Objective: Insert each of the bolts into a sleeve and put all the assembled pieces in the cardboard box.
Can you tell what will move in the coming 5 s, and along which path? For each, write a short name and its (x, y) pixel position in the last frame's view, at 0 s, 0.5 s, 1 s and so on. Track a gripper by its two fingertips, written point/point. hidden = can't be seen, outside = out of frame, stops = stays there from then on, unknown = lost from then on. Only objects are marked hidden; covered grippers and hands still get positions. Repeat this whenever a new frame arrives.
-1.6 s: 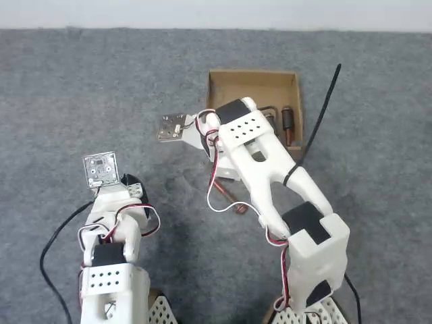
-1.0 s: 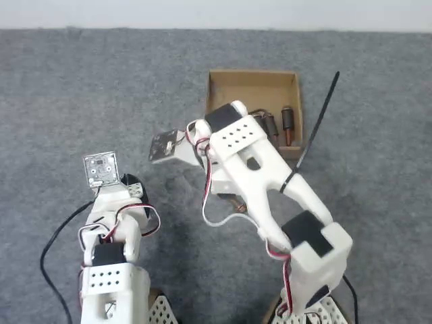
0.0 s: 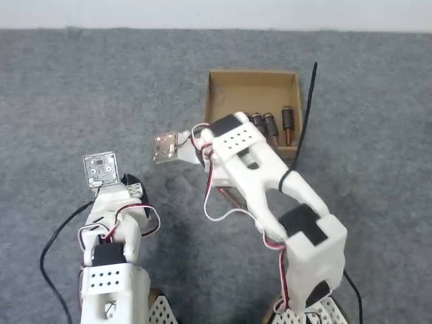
cardboard box: (254, 113) (255, 111) (256, 109) (259, 106) stops
assembled bolt and sleeve: (248, 128) hidden hidden hidden hidden (252, 118) stops
assembled bolt and sleeve: (261, 128) (261, 127) (262, 127) hidden hidden (264, 120) stops
left gripper: (123, 176)/(126, 175) (123, 176)/(126, 175) (123, 176)/(126, 175) (123, 176)/(126, 175) (123, 176)/(126, 175) (119, 176)/(122, 176) (123, 176)/(126, 175) (127, 175)/(130, 174) (136, 175)/(139, 174) (148, 174)/(152, 174) (167, 179)/(172, 181)
right gripper: (223, 180)/(232, 162) (225, 173)/(232, 158) (226, 165)/(233, 154) (242, 150)/(250, 142) (261, 148)/(271, 142) (281, 157)/(292, 152) (310, 179)/(322, 177) (339, 202)/(351, 202) (351, 212)/(362, 213) stops

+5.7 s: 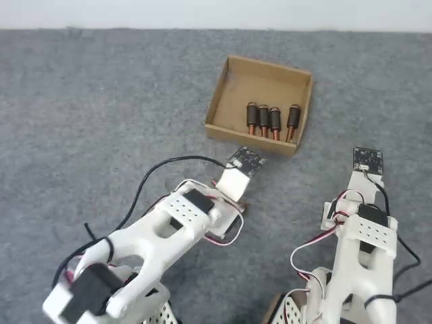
copper bolt: (229, 196) hidden hidden hidden hidden hidden hidden (242, 177) (217, 184) (182, 180) (176, 178)
left gripper: (207, 195)/(217, 204) (215, 188)/(228, 197) (224, 180)/(239, 189) (227, 178)/(242, 190) (223, 177)/(236, 192) (226, 173)/(236, 186) (236, 169)/(244, 176) (243, 167)/(250, 173) (220, 172)/(227, 177) (180, 167)/(188, 169) (173, 167)/(180, 167)

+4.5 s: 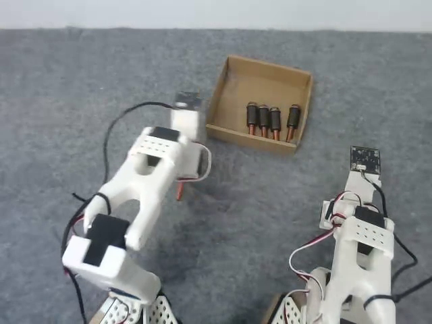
copper bolt: (182, 180) (176, 178) (171, 177) (171, 177) (144, 197) (127, 209) (126, 211) (126, 210) (125, 209) stops
black sleeve: hidden hidden hidden hidden hidden hidden hidden (367, 106) (331, 98) (263, 119) (223, 148)
left gripper: (180, 167)/(188, 169) (173, 167)/(180, 167) (168, 166)/(175, 166) (167, 165)/(175, 165) (139, 186)/(147, 186) (122, 199)/(129, 197) (120, 200)/(128, 198) (120, 200)/(128, 198) (120, 198)/(127, 197) stops
right gripper: (349, 212)/(360, 213) (349, 212)/(360, 213) (349, 212)/(360, 213) (349, 212)/(360, 213) (349, 212)/(360, 213) (366, 181)/(377, 183) (377, 140)/(388, 141) (360, 106)/(372, 107) (325, 98)/(337, 99) (257, 121)/(270, 118) (216, 151)/(229, 146)

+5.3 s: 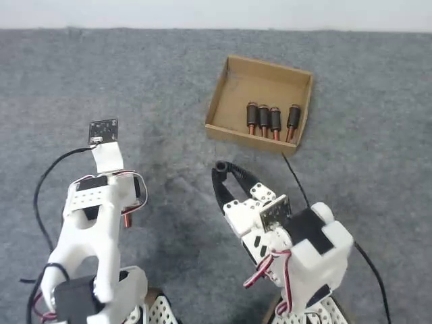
copper bolt: (125, 207) (127, 201) (148, 140) (169, 107) (189, 117) (209, 128) (219, 133) (216, 132) (215, 133) (215, 137) (215, 141)
left gripper: (119, 196)/(127, 194) (121, 190)/(129, 188) (142, 134)/(151, 134) (163, 105)/(172, 106) (183, 115)/(192, 117) (203, 126)/(212, 128) (214, 132)/(223, 134) (211, 130)/(221, 133) (210, 131)/(221, 134) (210, 135)/(221, 137) (210, 138)/(220, 141)

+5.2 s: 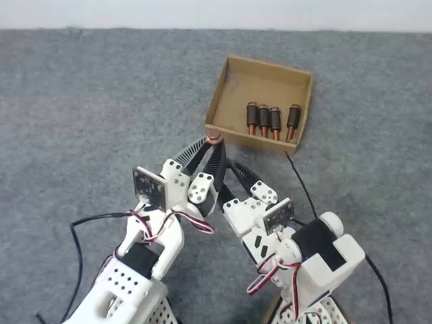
copper bolt: (215, 142) (215, 145) (215, 151) (216, 159) (217, 159) (218, 159) (220, 165) (220, 165) (220, 163) (224, 161) (225, 161)
left gripper: (210, 140)/(220, 142) (209, 142)/(220, 144) (210, 148)/(221, 151) (211, 157)/(221, 161) (212, 157)/(222, 161) (212, 156)/(223, 161) (211, 158)/(236, 165) (212, 153)/(240, 161) (194, 150)/(199, 151) (132, 143)/(137, 143) (112, 156)/(116, 155)
right gripper: (213, 167)/(227, 161) (213, 167)/(227, 161) (213, 168)/(227, 163) (211, 169)/(225, 164) (212, 168)/(226, 164) (213, 168)/(227, 163) (213, 168)/(229, 164) (213, 168)/(229, 164) (215, 168)/(232, 163) (218, 166)/(234, 162) (219, 165)/(236, 162)

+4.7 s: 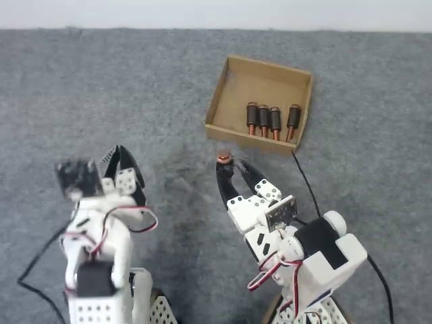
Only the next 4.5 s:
cardboard box: (260, 105) (260, 105) (260, 105) (260, 105) (260, 105) (260, 105) (260, 105) (260, 105) (257, 114) (253, 126)
copper bolt: (225, 161) (225, 161) (254, 130) (265, 84) hidden (288, 122) (285, 123) (283, 123) hidden hidden
black sleeve: (225, 167) (225, 167) (254, 136) (265, 85) hidden hidden (285, 118) (283, 118) hidden hidden
assembled bolt and sleeve: (252, 118) (252, 118) (252, 118) (252, 118) (252, 118) (252, 118) (251, 118) (249, 118) (247, 129) (244, 142)
left gripper: (117, 146)/(121, 146) (109, 162)/(113, 161) (114, 182)/(118, 182) (121, 188)/(126, 188) stops
right gripper: (219, 165)/(236, 162) (219, 165)/(236, 162) (247, 134)/(265, 132) (259, 84)/(275, 82) (263, 91)/(278, 89) (279, 108)/(293, 107) (281, 116)/(296, 116) (277, 115)/(293, 114) (269, 126)/(285, 124) (260, 141)/(276, 138)

